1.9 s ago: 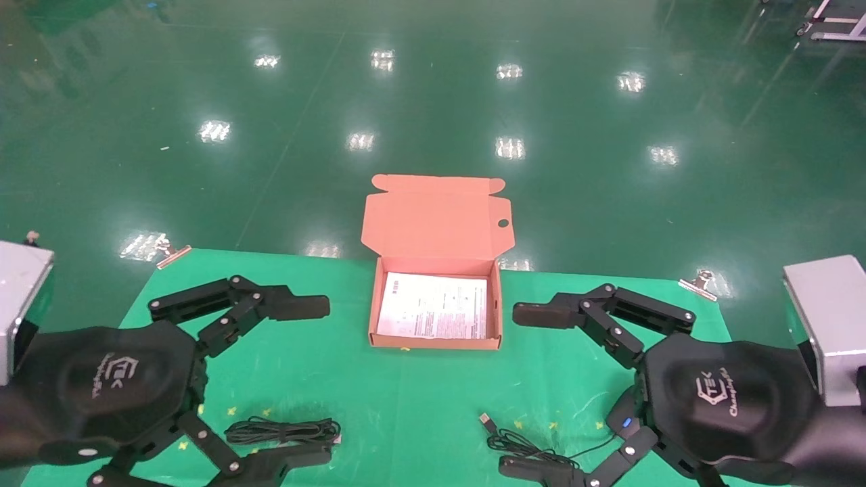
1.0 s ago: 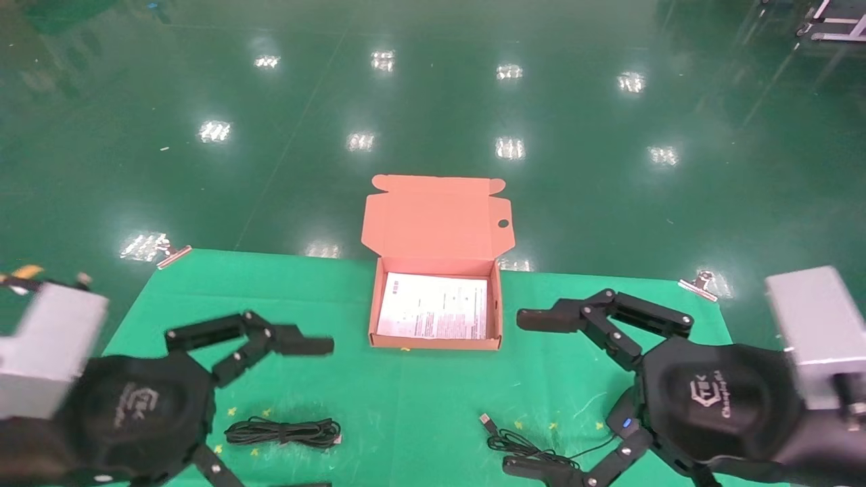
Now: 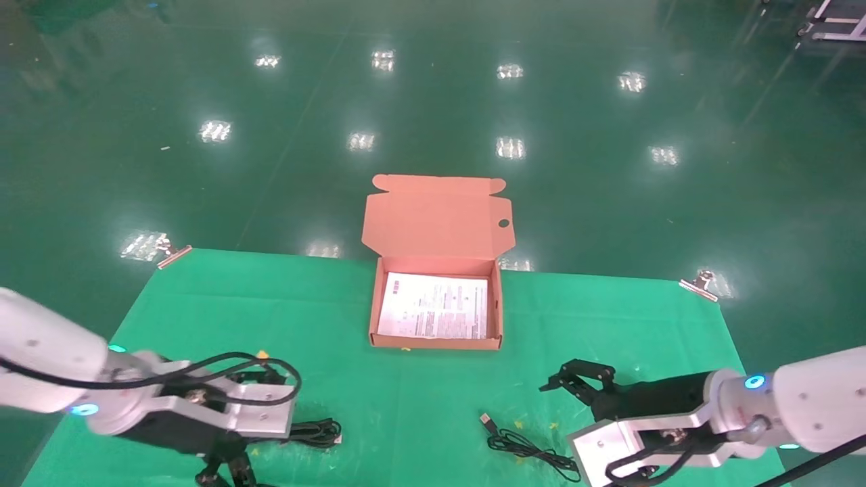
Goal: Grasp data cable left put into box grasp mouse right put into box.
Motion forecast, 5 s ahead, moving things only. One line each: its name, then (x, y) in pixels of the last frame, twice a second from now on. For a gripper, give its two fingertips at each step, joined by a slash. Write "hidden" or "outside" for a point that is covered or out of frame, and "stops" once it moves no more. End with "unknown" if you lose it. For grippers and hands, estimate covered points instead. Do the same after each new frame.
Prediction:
coiled black data cable: (283, 432) (283, 432) (283, 432) (283, 432) (283, 432) (285, 432) (281, 432) (257, 398) (269, 299) (311, 172) (292, 184)
black wired mouse: (632, 410) (632, 410) (632, 410) (632, 410) (632, 410) (632, 410) (634, 405) (617, 368) (545, 298) (448, 216) (461, 243)
robot's left gripper: outside/(290, 425) outside/(282, 429) (274, 478)/(277, 424) (263, 468)/(265, 416) (264, 464)/(265, 419) (267, 456)/(268, 430) (264, 448)/(265, 438) (230, 428)/(232, 420) (238, 313)/(239, 306) (280, 198)/(280, 191) (273, 187)/(272, 180)
robot's right gripper: (575, 464)/(549, 403) (564, 483)/(542, 425) outside/(534, 437) (548, 484)/(535, 428) (545, 480)/(535, 431) (541, 471)/(535, 441) (549, 450)/(547, 440) (577, 349)/(577, 344) (519, 203)/(520, 198) (446, 122)/(448, 116) (433, 138)/(434, 133)

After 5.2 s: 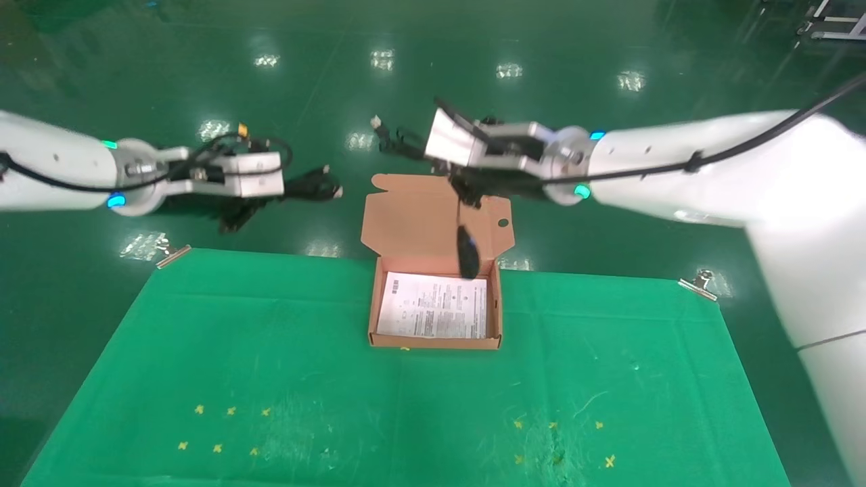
coiled black data cable: (284, 189) (273, 203) (273, 203) (273, 203) (311, 223) (374, 256) (417, 280) (431, 289) (433, 298) (417, 304) (414, 306)
black wired mouse: (467, 253) (424, 280) (411, 306) (402, 309) (406, 313) (410, 319) (411, 322) (411, 323) (410, 323) stops
robot's left gripper: (258, 204)/(258, 197) (244, 218)/(244, 212) (244, 219)/(244, 212) (244, 219)/(244, 212) (274, 232)/(274, 226) (356, 262)/(356, 256) (409, 284)/(410, 278) (424, 292)/(425, 286) (422, 294)/(425, 283) (409, 248)/(412, 219) (390, 201)/(386, 153)
robot's right gripper: (430, 169)/(431, 163) (402, 222)/(403, 218) (390, 250)/(391, 246) (421, 267)/(423, 264) (433, 272)/(436, 265) (490, 261)/(500, 242) (543, 249)/(565, 211) (554, 245)/(581, 200) (554, 246)/(581, 200) (564, 214)/(594, 166) (576, 206)/(605, 156)

